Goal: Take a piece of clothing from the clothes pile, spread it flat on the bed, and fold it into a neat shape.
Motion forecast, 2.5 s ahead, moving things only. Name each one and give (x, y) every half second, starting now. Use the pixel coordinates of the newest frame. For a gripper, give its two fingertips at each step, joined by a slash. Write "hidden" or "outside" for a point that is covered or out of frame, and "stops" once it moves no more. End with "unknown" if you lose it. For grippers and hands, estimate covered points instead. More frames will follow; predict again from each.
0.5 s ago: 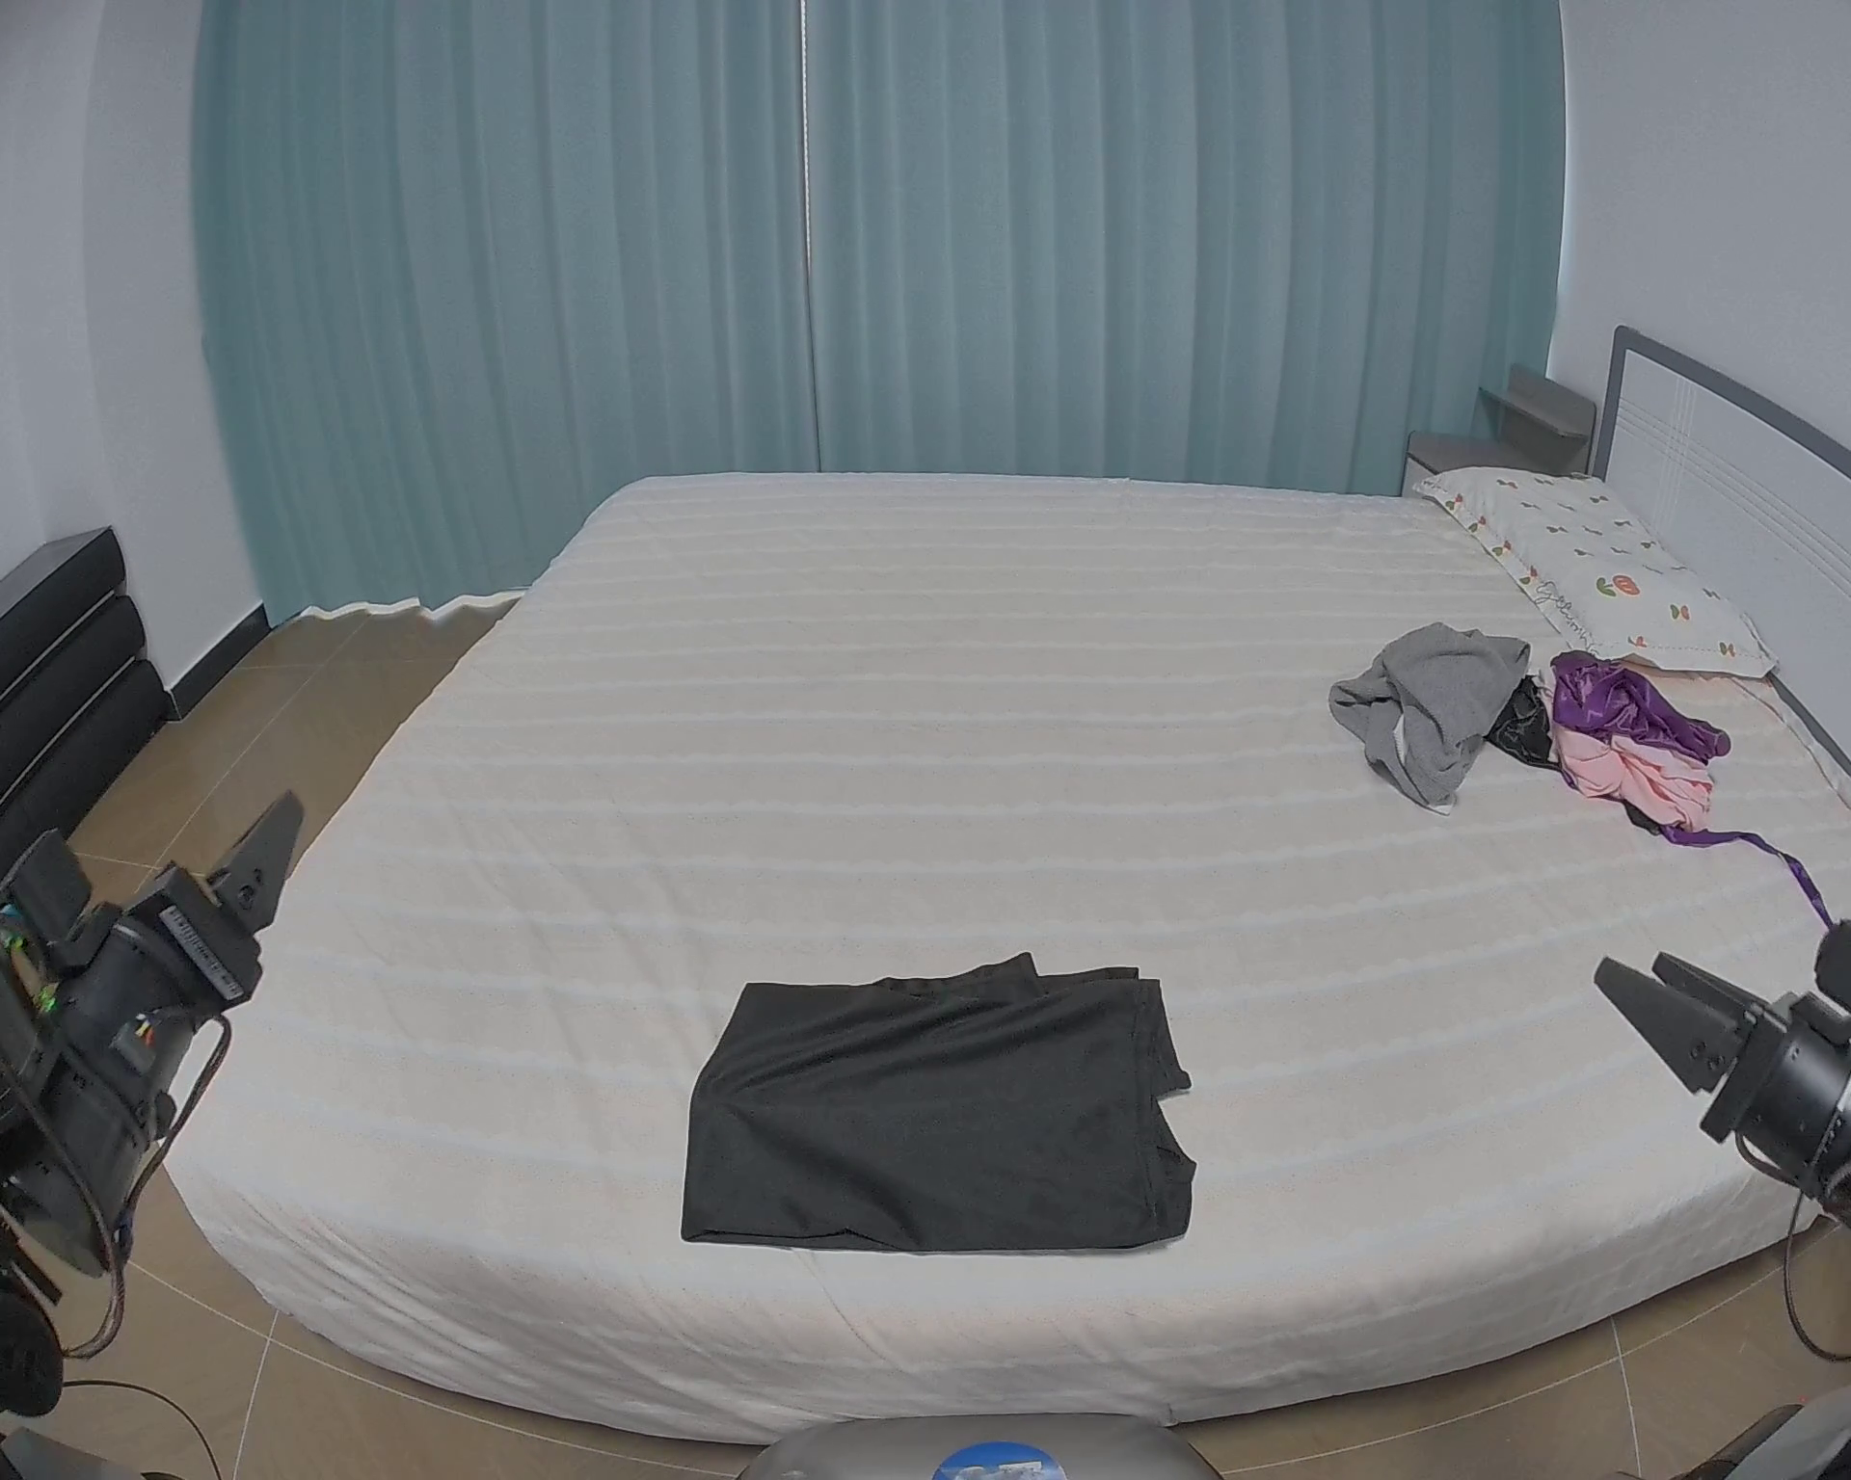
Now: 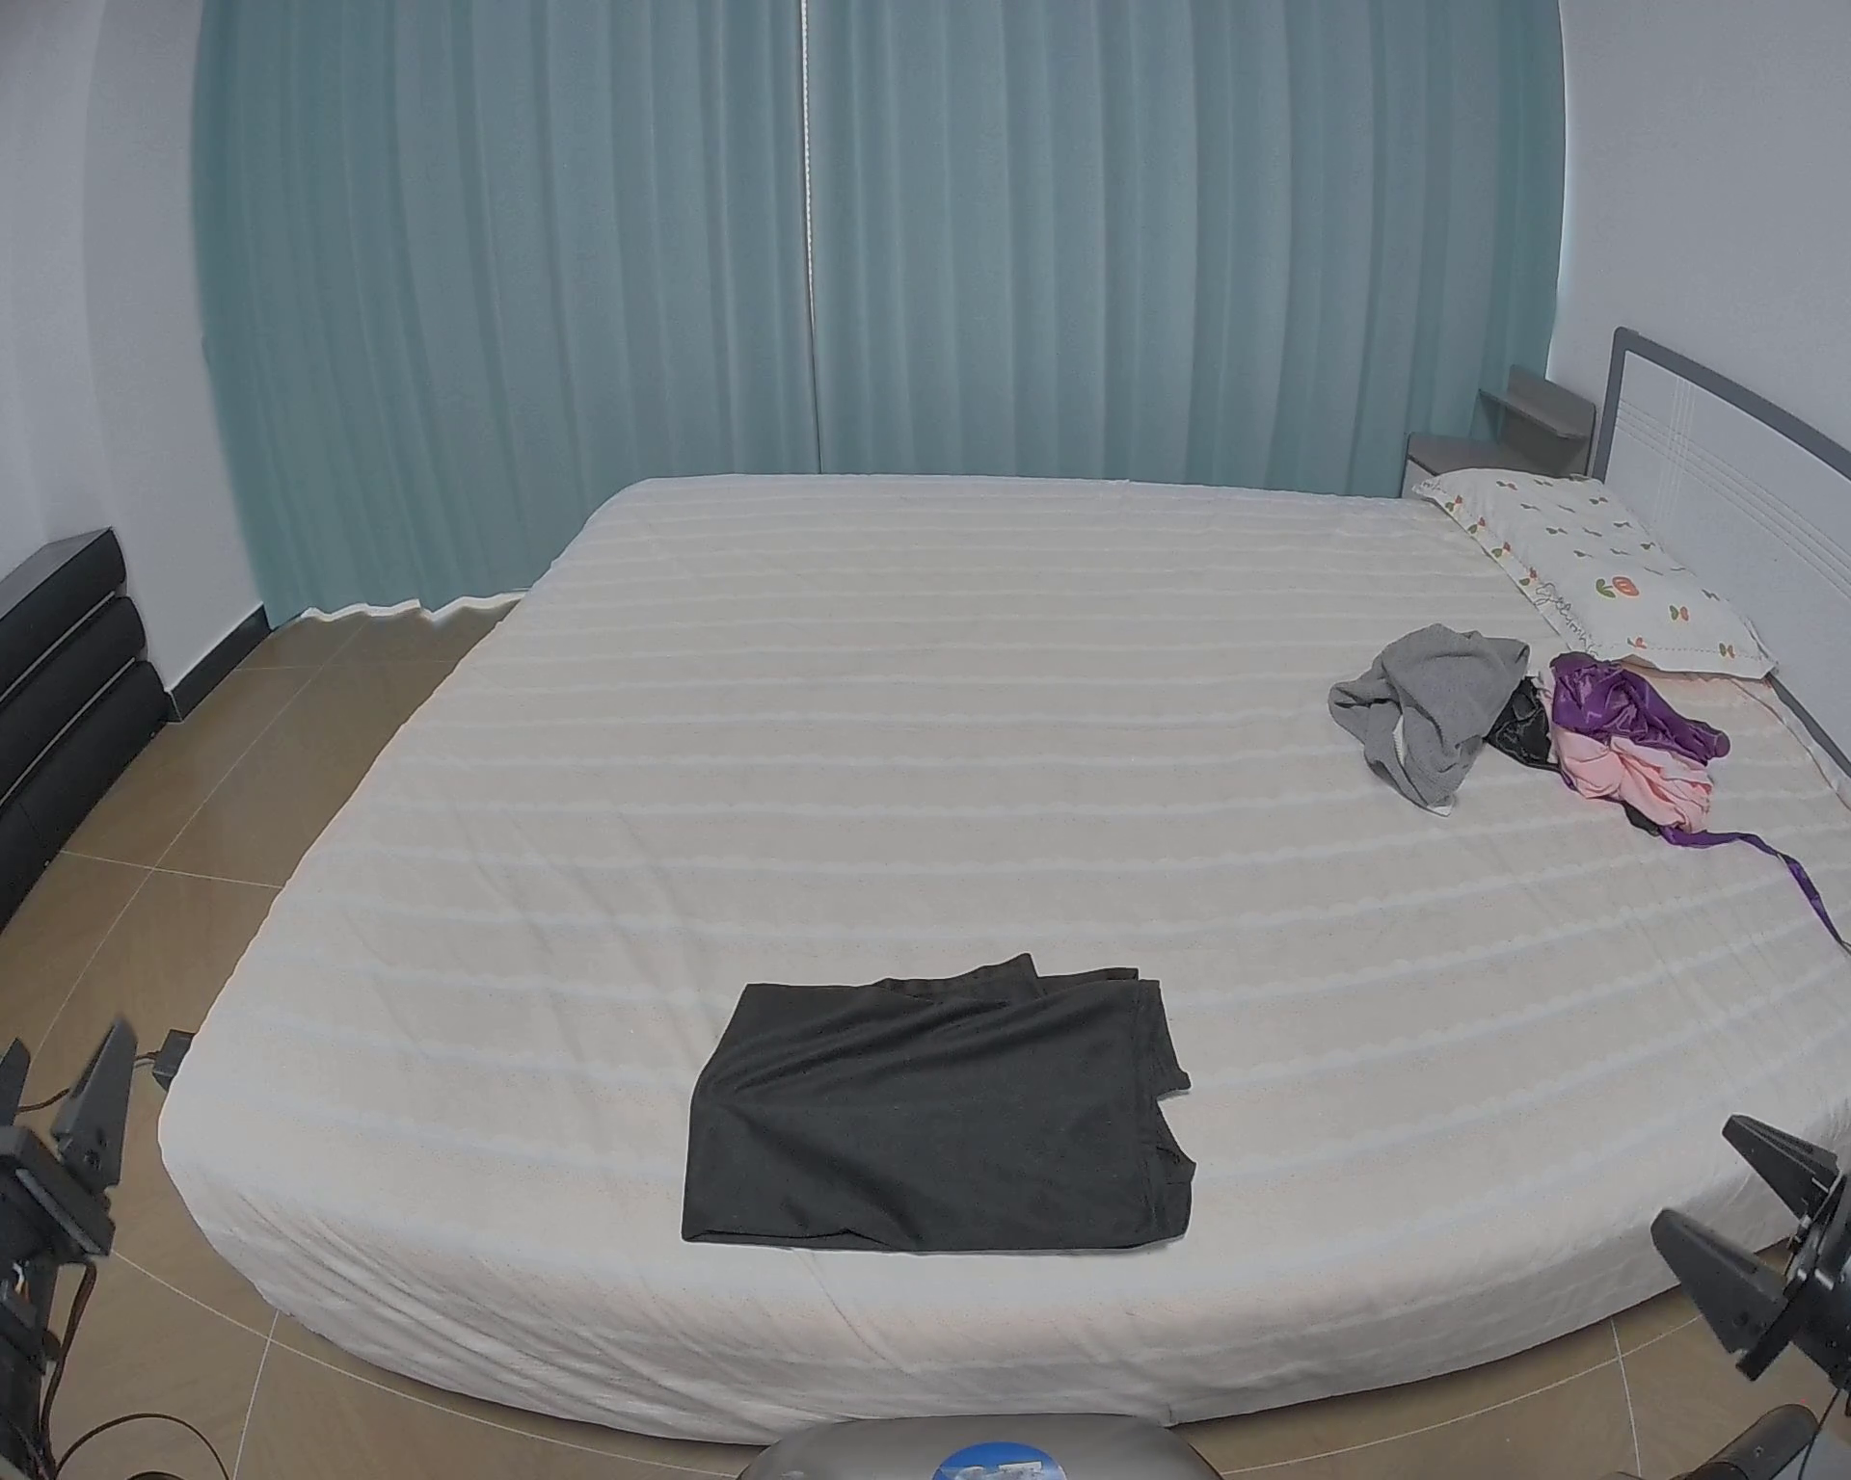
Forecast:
robot's left gripper: (28, 1049)/(128, 1028) outside outside/(57, 1172) (64, 1211)/(189, 1278) (57, 1217)/(170, 1263) (88, 1230)/(208, 1294)
robot's right gripper: (1660, 1208)/(1726, 1125) (1702, 1322)/(1799, 1191) (1773, 1213)/outside (1778, 1204)/outside (1735, 1251)/(1849, 1148) (1732, 1251)/(1835, 1176)

